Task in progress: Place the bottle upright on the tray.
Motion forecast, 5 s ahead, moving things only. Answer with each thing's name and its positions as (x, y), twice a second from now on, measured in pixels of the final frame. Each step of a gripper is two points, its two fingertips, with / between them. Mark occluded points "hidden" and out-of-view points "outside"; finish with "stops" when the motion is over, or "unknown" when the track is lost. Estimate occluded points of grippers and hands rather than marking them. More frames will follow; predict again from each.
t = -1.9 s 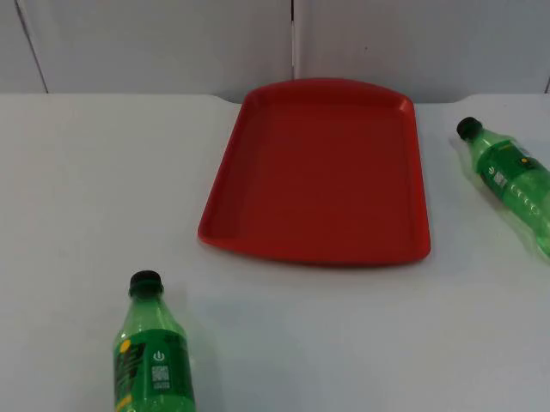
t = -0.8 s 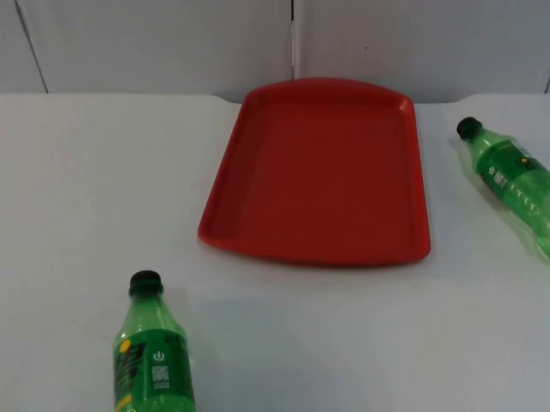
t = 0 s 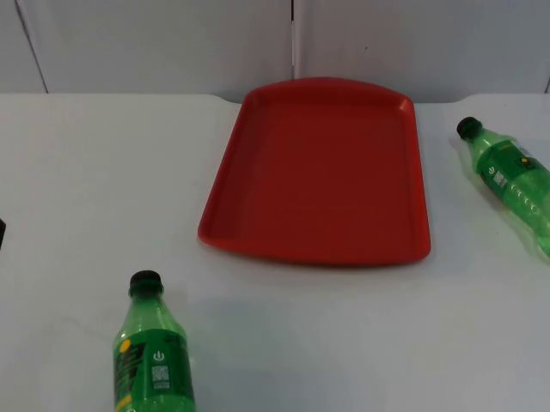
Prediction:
robot's left gripper: outside outside/(37, 279) outside/(100, 312) (54, 361)/(157, 338) (79, 357)/(177, 337) (111, 365)/(204, 348) (120, 379)/(214, 362) (123, 379)/(218, 363) (119, 390)/(214, 374) (118, 392)/(213, 375) (139, 389)/(190, 380)

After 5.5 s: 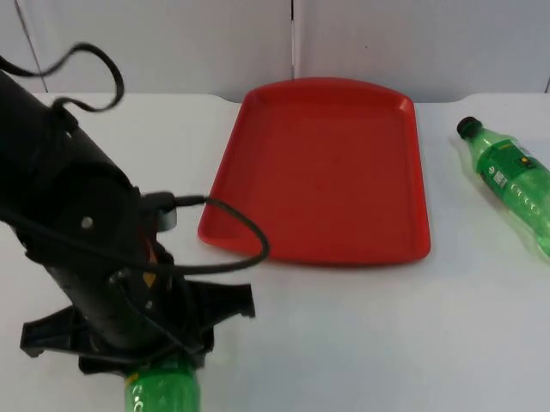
green plastic bottle: (161, 354) (199, 228) (181, 73) (167, 30) (180, 10) (213, 5) (252, 4) (276, 13) (269, 25) (280, 35) (288, 50)
robot's left gripper: (146, 366)/(197, 355) (185, 195)/(235, 182) (176, 5)/(230, 5) outside outside outside outside outside outside outside (287, 11)/(315, 20)

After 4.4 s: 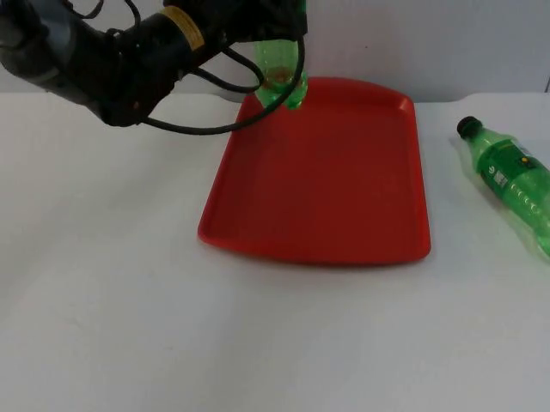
green plastic bottle: (278, 33) (287, 48) (296, 64) (302, 76) (305, 83) (305, 84) (306, 86) (312, 87) (308, 86) stops
robot's left gripper: outside (284, 8)/(313, 17) (295, 30)/(323, 39) (302, 51)/(328, 62) (306, 54)/(332, 65) (295, 57)/(342, 77) (297, 81)/(332, 106) (298, 101)/(329, 129) (260, 100)/(290, 123) (226, 81)/(249, 104) outside

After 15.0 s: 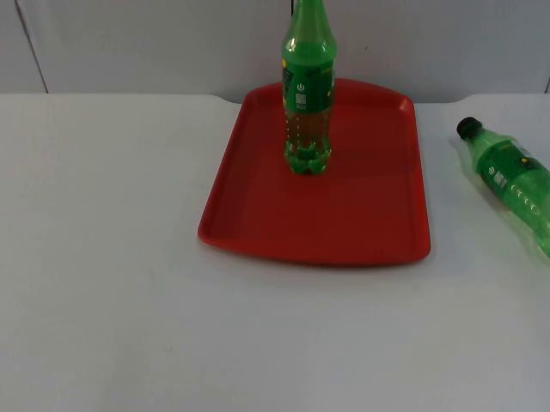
green plastic bottle: (519, 183) (519, 183) (519, 183) (519, 183) (519, 183) (519, 183) (519, 183) (520, 182) (526, 177) (529, 122) (522, 45)
robot's right gripper: outside outside outside (528, 43)/outside (494, 131)/outside (478, 157)/(538, 150) (473, 171)/(532, 165) (474, 178)/(530, 173) (491, 178)/(522, 174) (501, 109)/(534, 106) (475, 17)/(512, 12)

